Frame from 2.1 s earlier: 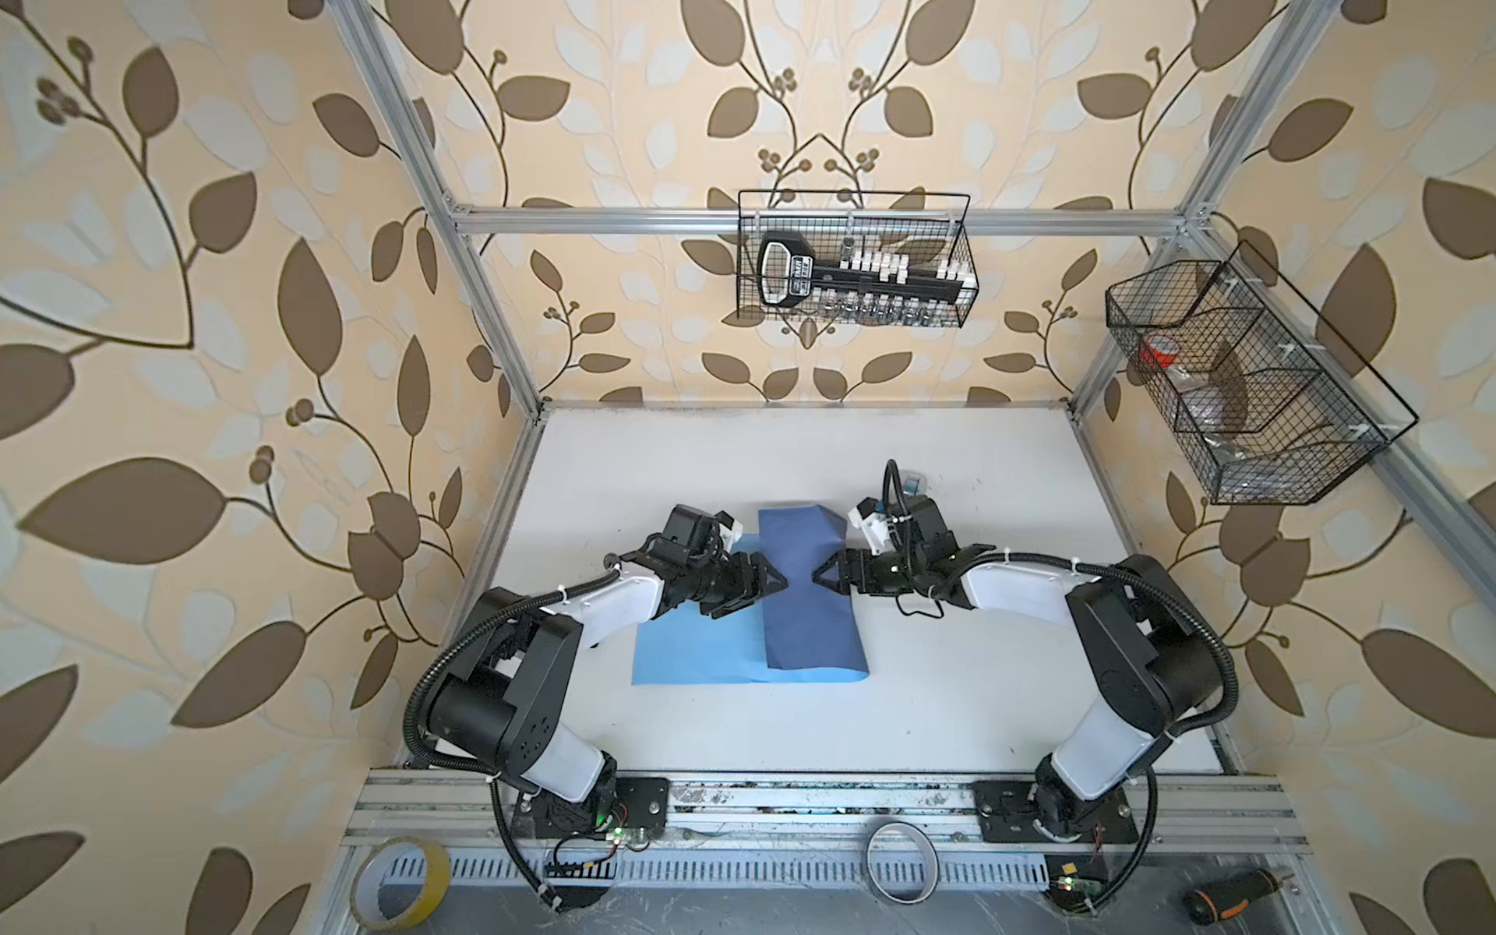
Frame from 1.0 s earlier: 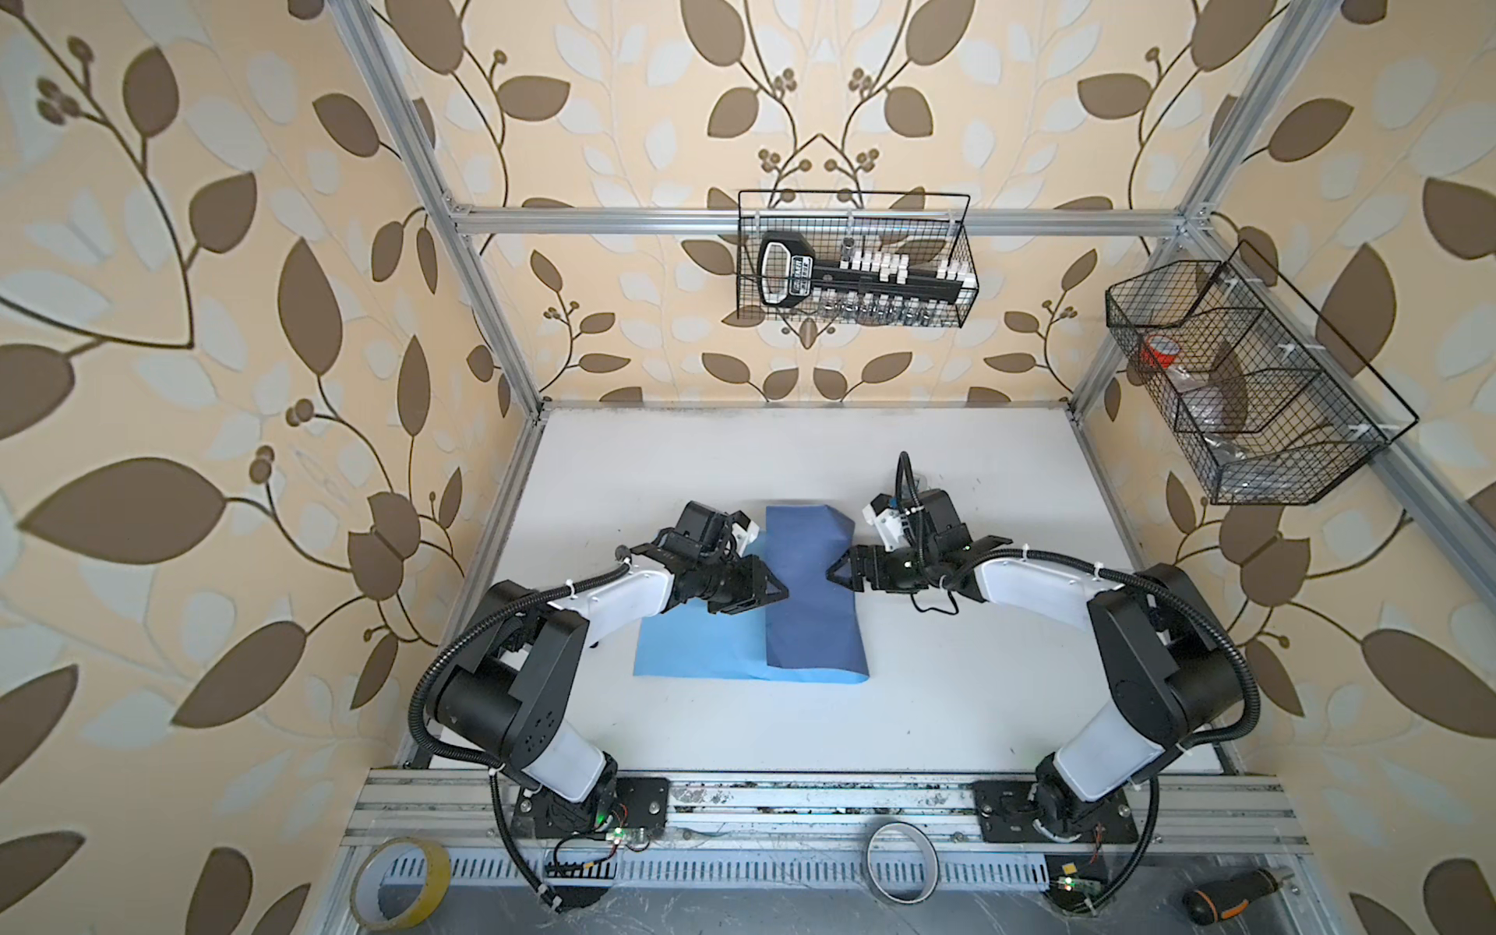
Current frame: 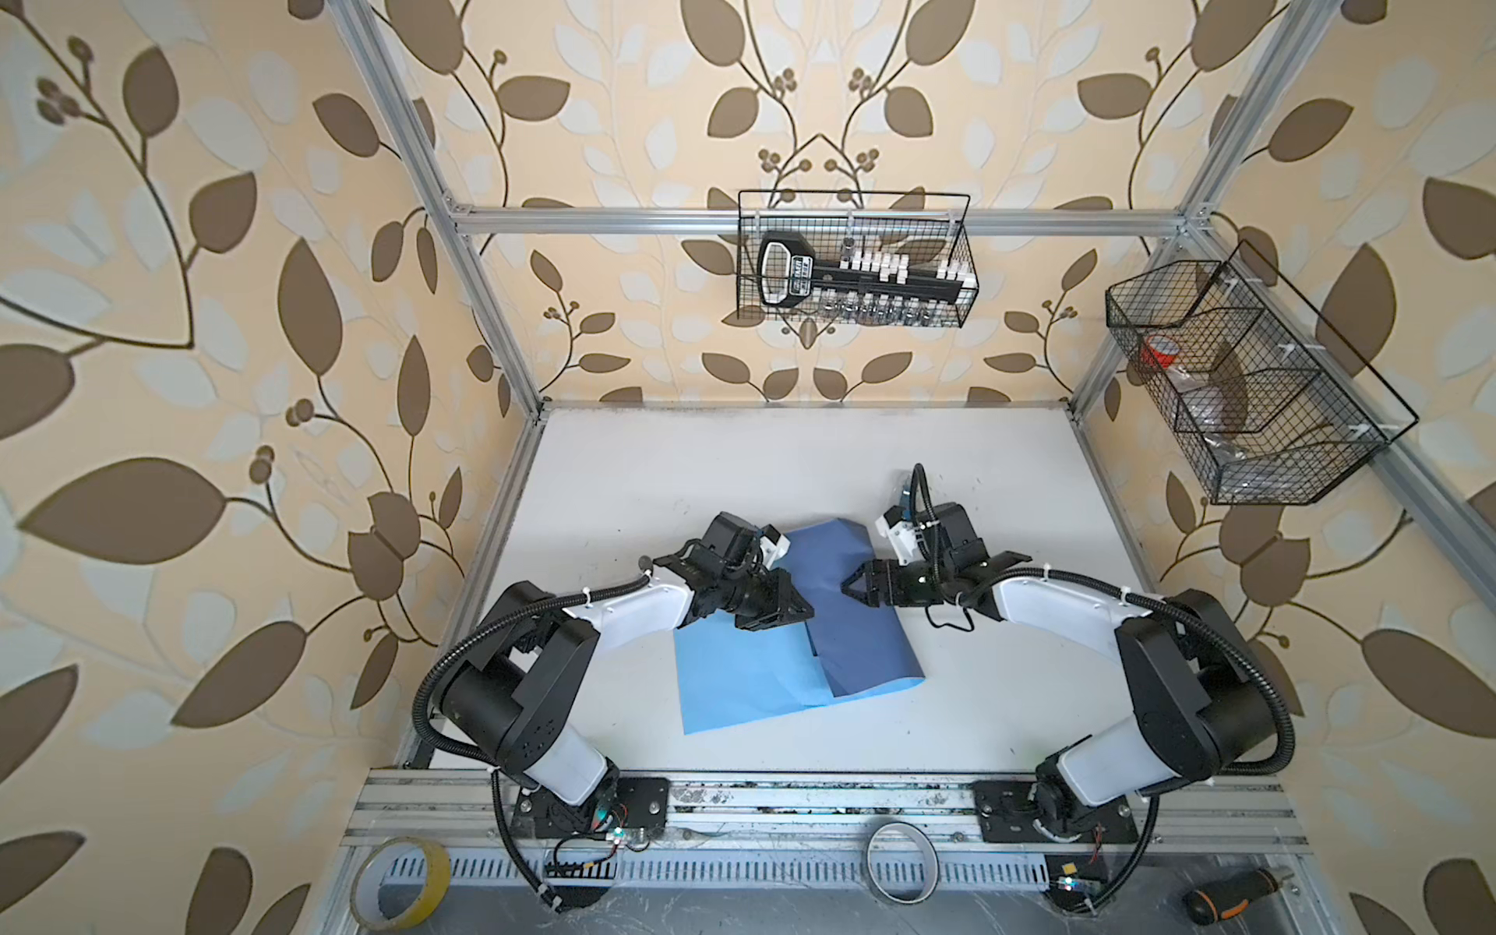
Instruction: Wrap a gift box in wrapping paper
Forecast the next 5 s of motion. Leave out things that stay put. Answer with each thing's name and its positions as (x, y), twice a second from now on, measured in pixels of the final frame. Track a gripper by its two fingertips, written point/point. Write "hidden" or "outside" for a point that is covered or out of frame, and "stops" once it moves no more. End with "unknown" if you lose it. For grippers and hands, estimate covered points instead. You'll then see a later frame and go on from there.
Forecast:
robot's left gripper: (806, 612)/(811, 611) (792, 608)/(818, 596) (802, 625)/(837, 614) (813, 615)/(827, 612) (815, 615)/(826, 612) (806, 614)/(830, 606) (810, 579)/(841, 574) (822, 583)/(837, 581) (825, 584)/(837, 582) (813, 587)/(825, 583) (811, 586)/(823, 583)
robot's right gripper: (844, 589)/(879, 589) (845, 589)/(882, 589) (845, 589)/(882, 590) (867, 587)/(906, 589) (871, 590)/(908, 593) (868, 591)/(899, 595) (867, 590)/(896, 594) (875, 587)/(909, 594) (869, 591)/(899, 601) stops

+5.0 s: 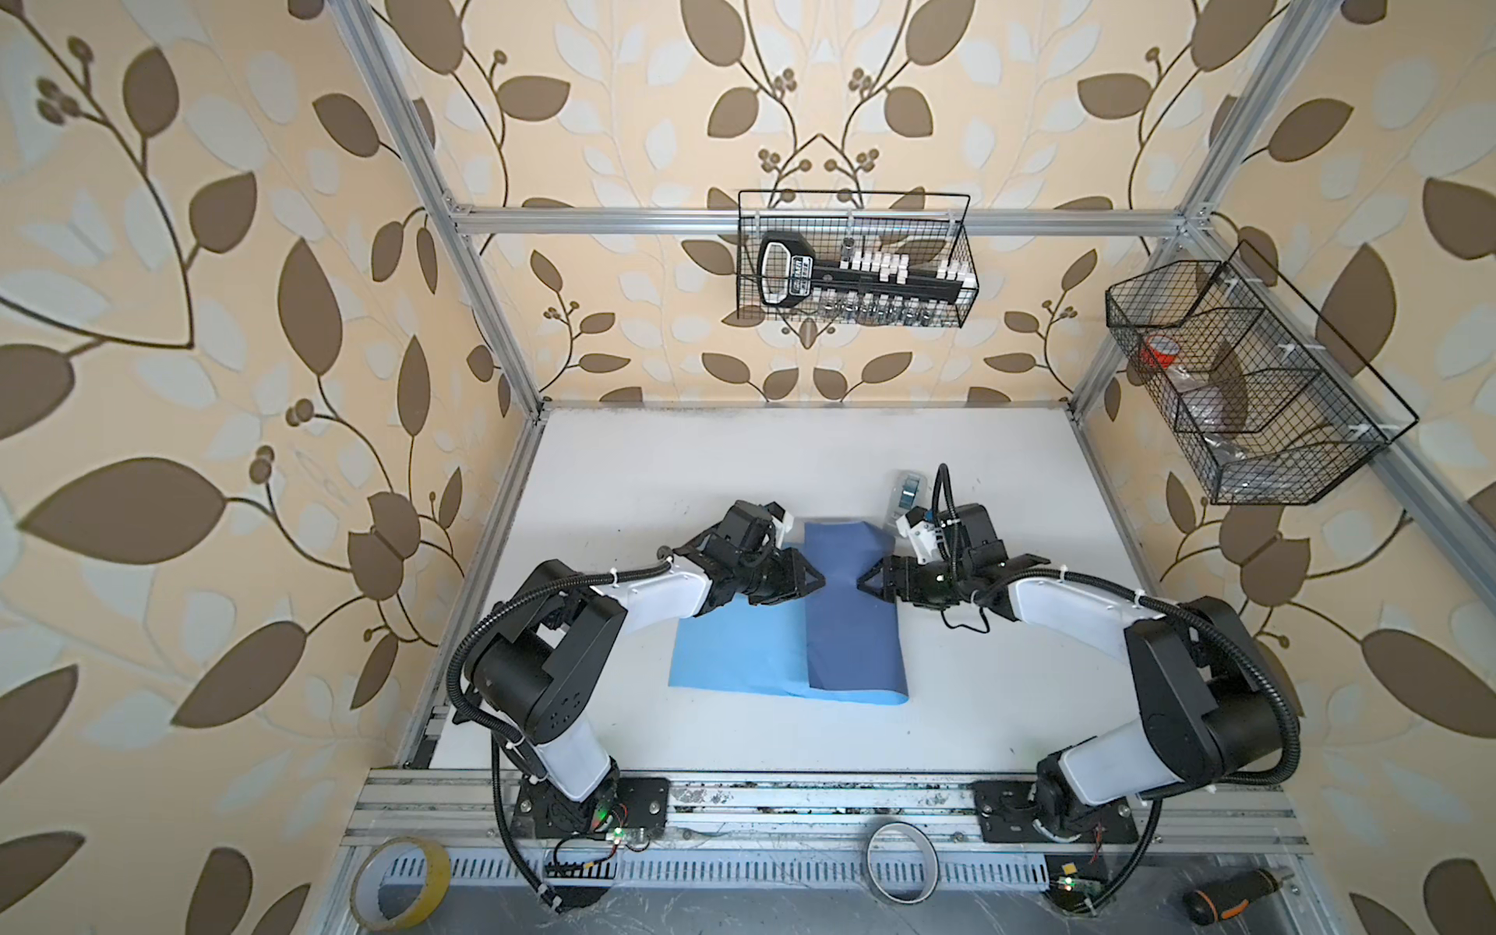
robot's left gripper: (811, 586)/(823, 583) (813, 584)/(823, 582) (796, 608)/(832, 596) (813, 631)/(842, 628) (823, 629)/(840, 627) (825, 626)/(840, 625) (827, 626)/(840, 625) (827, 626)/(841, 624) (829, 626)/(841, 625) (825, 624)/(844, 622) (704, 611)/(743, 595)
robot's right gripper: (860, 584)/(894, 590) (866, 590)/(900, 597) (863, 589)/(895, 595) (862, 587)/(893, 593) (862, 584)/(895, 590) (873, 585)/(908, 592) (875, 593)/(907, 601) (874, 592)/(905, 600) (896, 583)/(924, 595) (887, 591)/(908, 601) (886, 591)/(906, 599)

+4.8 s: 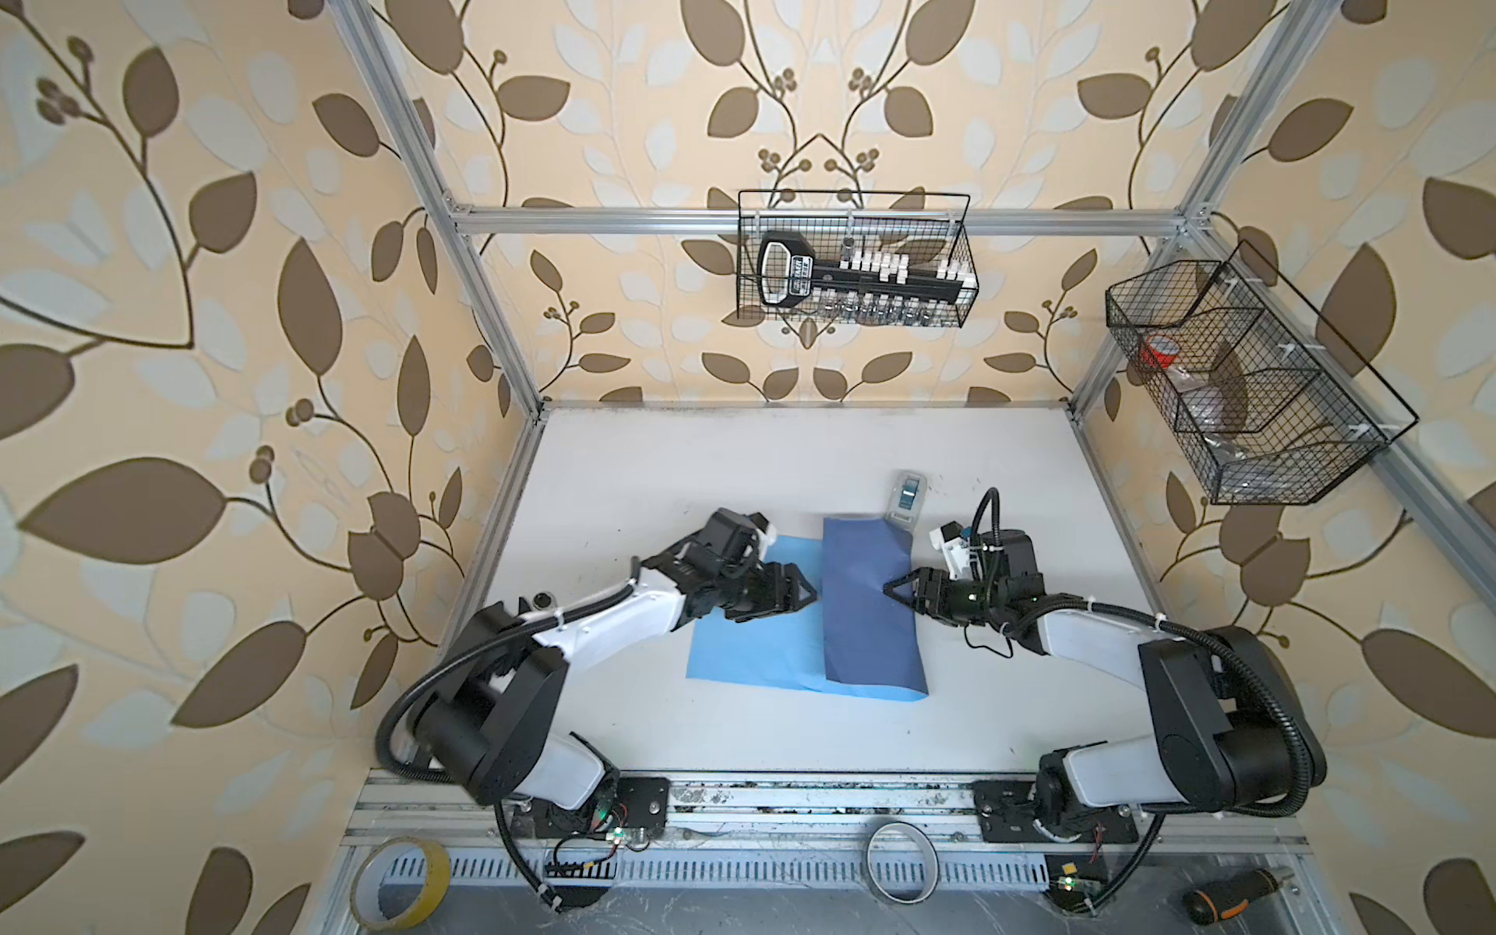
robot's left gripper: (775, 602)/(811, 594) (676, 672)/(717, 653) (719, 656)/(747, 641) (719, 610)/(748, 596) (721, 600)/(739, 592) (721, 593)/(732, 588) (720, 585)/(730, 581) (724, 583)/(733, 579) (717, 585)/(725, 581) (718, 582)/(725, 579) (729, 571)/(730, 571)

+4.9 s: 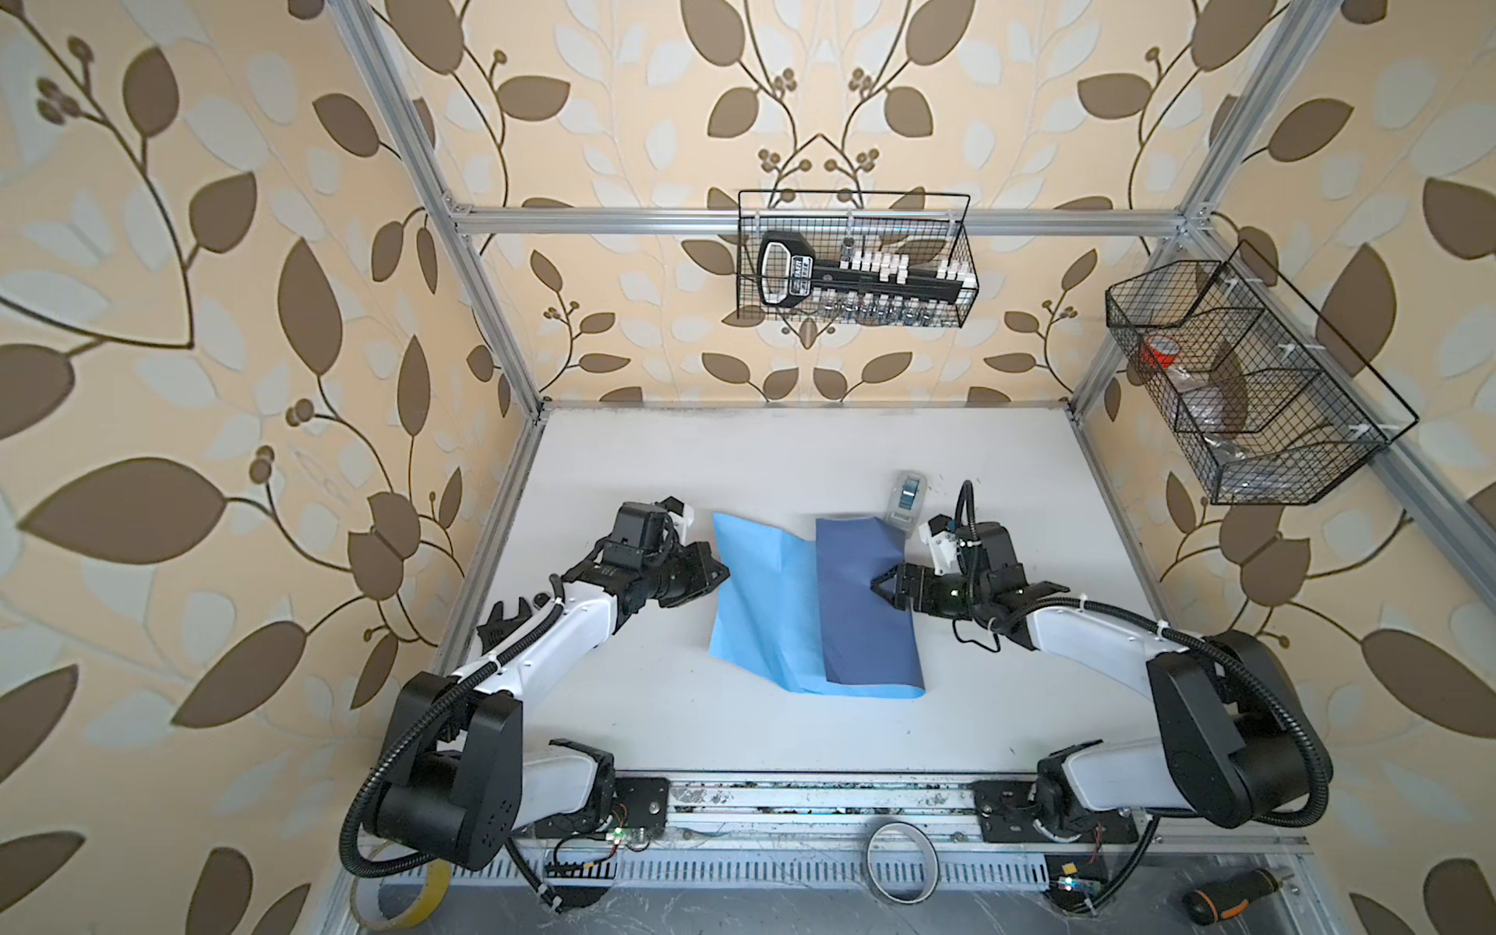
blue wrapping paper: (816, 603) (837, 603) (858, 605) (860, 610) (865, 605) stops
robot's left gripper: (726, 572)/(727, 572) (777, 566)/(778, 565) (847, 573)/(848, 572) (869, 583)/(869, 582) (880, 568)/(881, 567) (884, 570)/(884, 570) (887, 568)/(888, 567) (890, 569)/(890, 568) stops

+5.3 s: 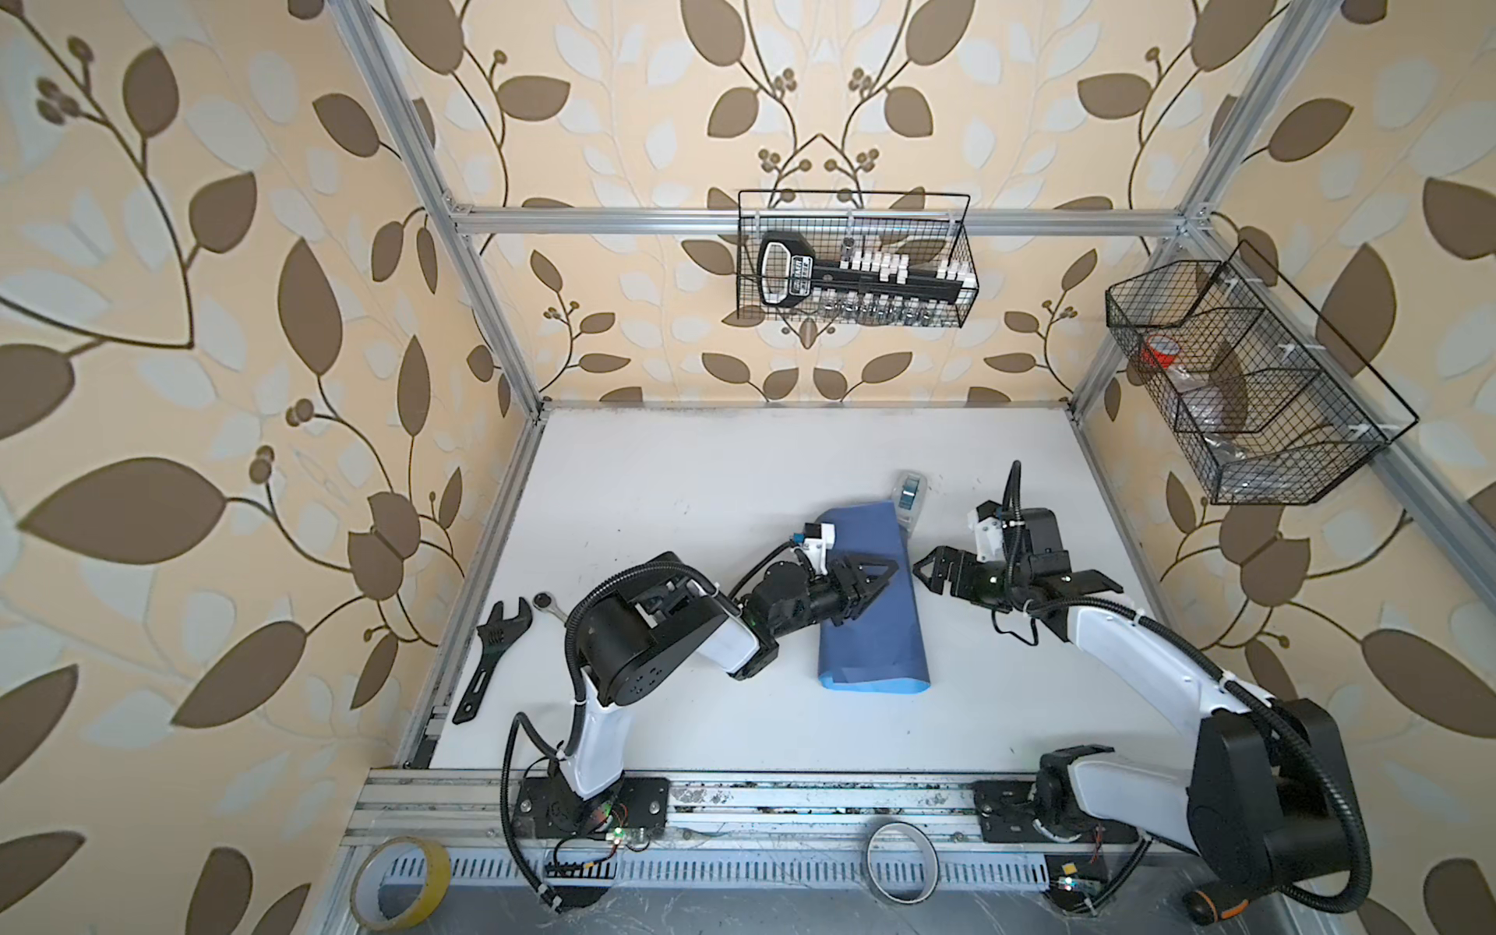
robot's left gripper: (887, 581)/(895, 566) (888, 582)/(897, 567) (891, 581)/(902, 565) (822, 549)/(848, 531) (811, 574)/(845, 565) (818, 587)/(851, 581) (818, 587)/(851, 581) (810, 589)/(844, 583) (788, 590)/(822, 581) stops
robot's right gripper: (915, 569)/(960, 583) (890, 570)/(927, 583) (894, 574)/(926, 587) (894, 574)/(924, 585) (894, 574)/(924, 585) (895, 576)/(928, 588) (885, 580)/(921, 586) (868, 588)/(896, 590) (847, 588)/(877, 589) stops

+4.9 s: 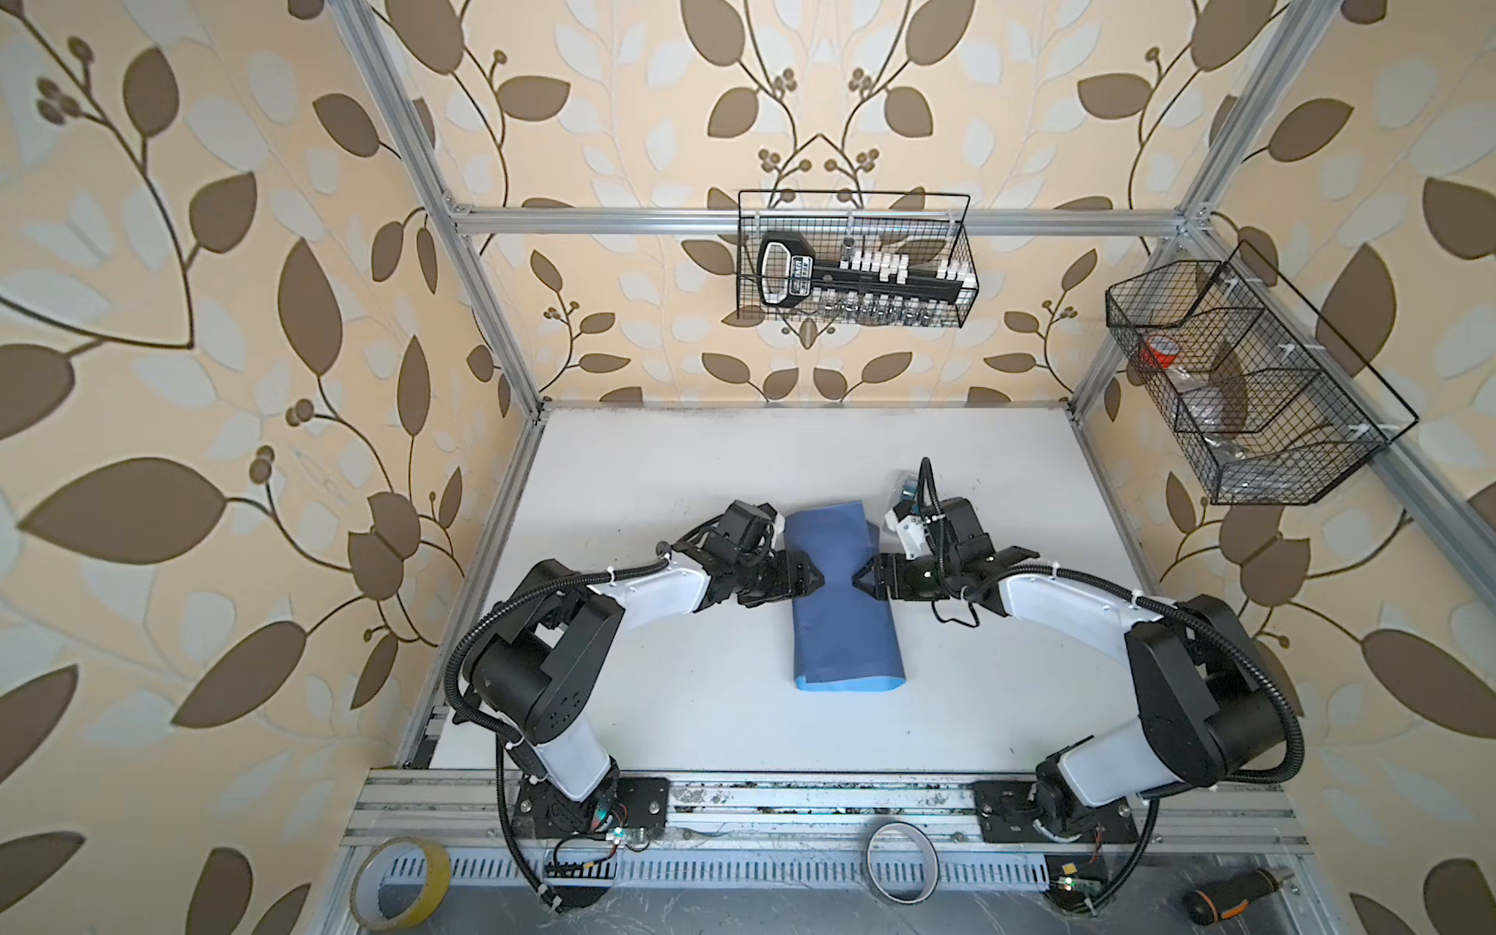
robot's right gripper: (856, 580)/(888, 582) (855, 581)/(885, 582) (858, 571)/(894, 574) (911, 499)/(940, 514) (901, 496)/(918, 507) (896, 498)/(909, 507) stops

